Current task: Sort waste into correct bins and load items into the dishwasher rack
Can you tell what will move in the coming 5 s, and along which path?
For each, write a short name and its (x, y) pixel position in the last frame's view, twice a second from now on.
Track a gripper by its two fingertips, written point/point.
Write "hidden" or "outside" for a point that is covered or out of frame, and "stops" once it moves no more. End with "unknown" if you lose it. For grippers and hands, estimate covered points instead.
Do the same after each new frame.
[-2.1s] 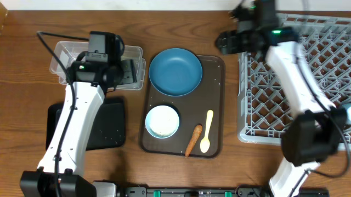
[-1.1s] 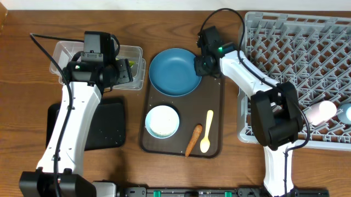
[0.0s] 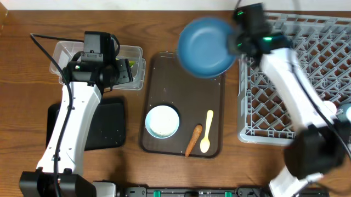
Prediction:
blue plate: (207, 48) (288, 31) (337, 21) hidden hidden hidden hidden hidden hidden hidden (339, 51)
robot's left gripper: (109, 72)/(127, 70) (109, 72)/(127, 70) (109, 72)/(127, 70) (109, 72)/(127, 70) (109, 72)/(127, 70) (109, 72)/(127, 70) (109, 72)/(127, 70) (109, 72)/(127, 70) (110, 72)/(128, 70) (119, 75)/(137, 74) (117, 77)/(135, 76)
robot's right gripper: (243, 36)/(243, 36) outside outside outside outside outside (340, 55)/outside (318, 44)/(344, 43) (275, 58)/(296, 59) (247, 62)/(267, 59) (216, 88)/(235, 83)

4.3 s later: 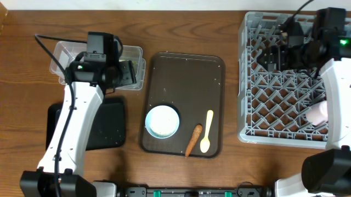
yellow spoon: (207, 131) (207, 131) (207, 131) (207, 132) (208, 132) (208, 133) (209, 133) (209, 133) (209, 128) (209, 120) (211, 107)
robot's right gripper: (256, 60)/(276, 58) (228, 72)/(247, 67) (202, 118)/(219, 113) (197, 139)/(213, 133) (200, 144)/(213, 139) (205, 142)/(212, 140) (205, 148)/(216, 145) (207, 148)/(215, 146) (203, 141)/(211, 140) (205, 128)/(213, 126) (208, 113)/(216, 112)

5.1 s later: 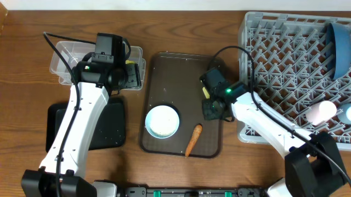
yellow spoon: (212, 106) (213, 103) (215, 101) (220, 96) (209, 118) (209, 118) (209, 118) (209, 118) (210, 119) (211, 119) (210, 111)
robot's right gripper: (209, 112)/(217, 111) (209, 109)/(216, 108) (213, 103)/(220, 103) (222, 94)/(228, 94) (235, 85)/(236, 85) (210, 101)/(222, 100) (202, 118)/(212, 117) (206, 117)/(215, 117) (206, 118)/(214, 118) (209, 116)/(210, 116) (209, 109)/(210, 109)

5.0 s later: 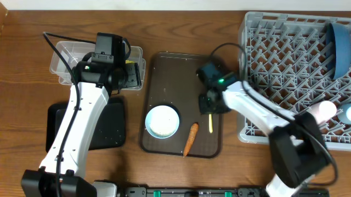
yellow spoon: (210, 111) (230, 97) (244, 96) (252, 102) hidden hidden hidden hidden hidden (250, 85) (250, 85)
robot's left gripper: (117, 75)/(135, 74) (117, 75)/(135, 74) (117, 75)/(135, 74) (117, 75)/(135, 74) (119, 75)/(137, 74) (155, 88)/(172, 93) (179, 119)/(194, 129) (177, 125)/(194, 137) (183, 126)/(200, 137) (176, 129)/(195, 139) (182, 132)/(200, 141)
robot's right gripper: (209, 109)/(210, 109) (229, 92)/(229, 92) (255, 91)/(255, 91) (256, 93)/(258, 94) (249, 86)/(263, 88) (249, 78)/(272, 81) (248, 79)/(271, 82) (244, 83)/(266, 86) (244, 85)/(267, 88) (253, 85)/(275, 92) (247, 86)/(269, 92)

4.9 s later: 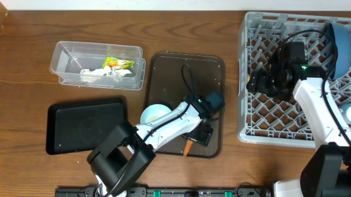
carrot: (191, 139) (190, 139) (188, 139) (146, 127) (104, 115) (79, 109) (82, 111) (84, 109) (86, 102) (87, 103) (84, 106)
black rectangular bin: (86, 125) (86, 125) (86, 125) (86, 125) (86, 125) (86, 125) (86, 125) (85, 122) (85, 116) stops
robot's left gripper: (183, 130)/(201, 140) (185, 136)/(196, 142) (185, 137)/(189, 139) (167, 87)/(172, 88) (101, 91)/(105, 89) (68, 114)/(71, 111) (75, 118)/(78, 115) (82, 112)/(84, 109) (86, 104)/(89, 100) (81, 114)/(91, 102) (88, 103)/(103, 95)

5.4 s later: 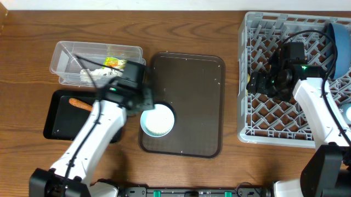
light blue bowl: (157, 120) (157, 120) (157, 120) (158, 120) (152, 114) (124, 109) (102, 105) (104, 104) (103, 100) (102, 99) (101, 97)
white rice: (158, 120) (158, 120) (158, 120) (159, 121) hidden hidden (100, 110) (101, 119) (102, 121) stops
robot's left gripper: (135, 100)/(152, 99) (162, 113)/(178, 118) (168, 121)/(178, 126) (172, 123)/(173, 123) (168, 110)/(168, 111) (129, 95)/(130, 94) (110, 94)/(110, 94) (111, 96)/(112, 95) (109, 94)/(110, 94) (107, 91)/(107, 91) (104, 91)/(104, 91)

